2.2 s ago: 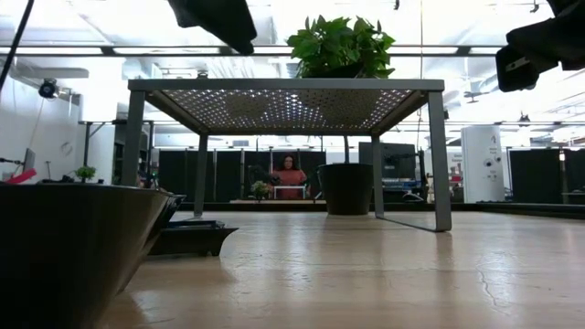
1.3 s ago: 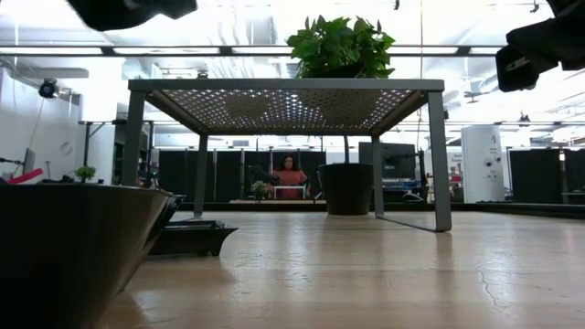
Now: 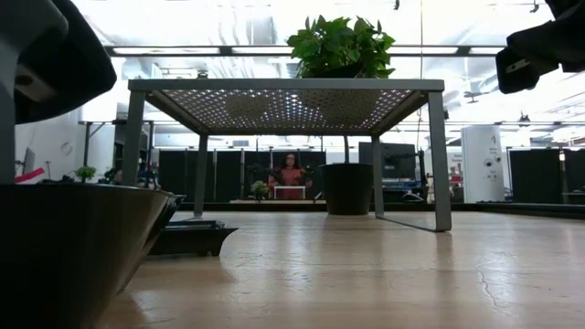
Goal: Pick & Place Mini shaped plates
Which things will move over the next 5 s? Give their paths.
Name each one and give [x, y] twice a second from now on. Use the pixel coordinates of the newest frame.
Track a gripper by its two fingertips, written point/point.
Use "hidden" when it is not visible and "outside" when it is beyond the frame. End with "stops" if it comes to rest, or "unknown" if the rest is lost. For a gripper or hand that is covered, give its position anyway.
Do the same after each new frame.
black hexagonal dish: [62, 251] [69, 254] [91, 174] [250, 26] [326, 3] [346, 19] [353, 44] [350, 68] [351, 76] [353, 81] [354, 85]
robot's left gripper: [25, 186]/outside [12, 191]/outside [21, 55]/[21, 55] outside outside outside [344, 20]/[344, 20] [343, 44]/[344, 44] [343, 58]/[343, 58] [345, 66]/[345, 66] [351, 67]/[351, 67]

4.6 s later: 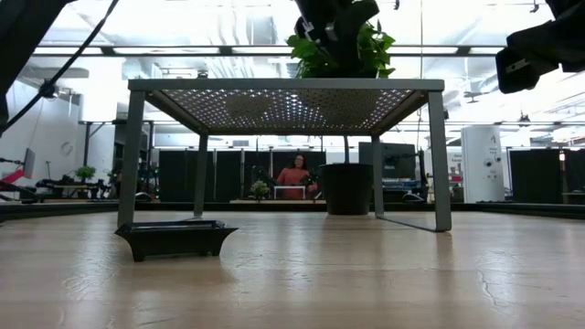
robot's left gripper: [345, 66]/[345, 66] [351, 67]/[351, 67] [349, 66]/[354, 67] [333, 19]/[340, 16] outside outside outside outside outside outside outside

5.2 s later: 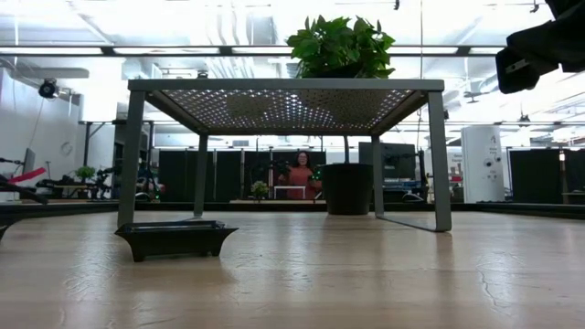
black angular dish: hidden [27, 26] hidden hidden [290, 3] [317, 20] [345, 38] [366, 52] [361, 57] [356, 61] [357, 68]
robot's left gripper: outside outside outside outside outside [331, 10]/[331, 10] [346, 28]/[346, 28] [355, 32]/[355, 32] [344, 45]/[344, 45] stops

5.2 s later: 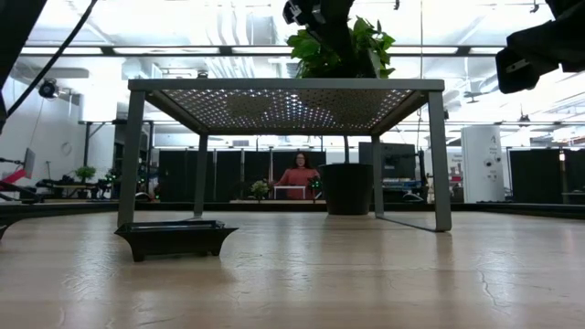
robot's left gripper: [337, 48]/[338, 48] [336, 46]/[340, 46] [349, 1]/outside outside [227, 97]/[228, 93] [194, 176]/[193, 175] [189, 189]/[187, 189] [193, 199]/[192, 199] [183, 203]/[178, 205] [188, 181]/[184, 181] [184, 202]/[180, 205]

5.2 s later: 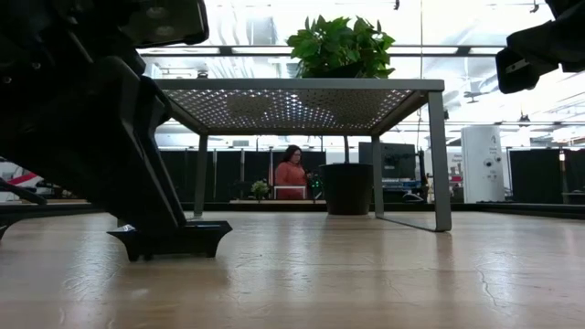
black rectangular footed dish: [171, 239] [172, 239] [175, 239] [208, 198] [222, 141] [242, 31] [251, 17] [249, 43] [241, 66] [246, 70] [244, 79]
robot's left gripper: [183, 203]/[178, 206] [178, 208]/[176, 209] [176, 208]/[176, 208] [208, 139]/[208, 139] [217, 93]/[217, 93] outside outside [244, 17]/[244, 17] [236, 50]/[236, 50] [242, 50]/[242, 50] [239, 57]/[239, 57]

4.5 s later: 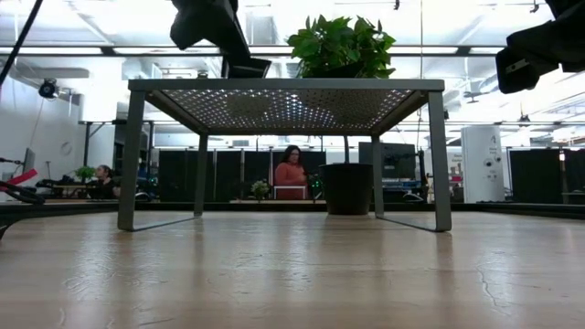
black rectangular footed dish: [246, 70] [244, 79] [247, 83] [248, 84] hidden hidden hidden hidden hidden hidden hidden
robot's left gripper: [242, 50]/[242, 50] [239, 57]/[239, 57] [242, 63]/[242, 63] [243, 65]/[243, 66] [243, 65]/[244, 67] [243, 62]/[246, 67] [220, 55]/[221, 52] [112, 49]/[102, 32] outside outside outside

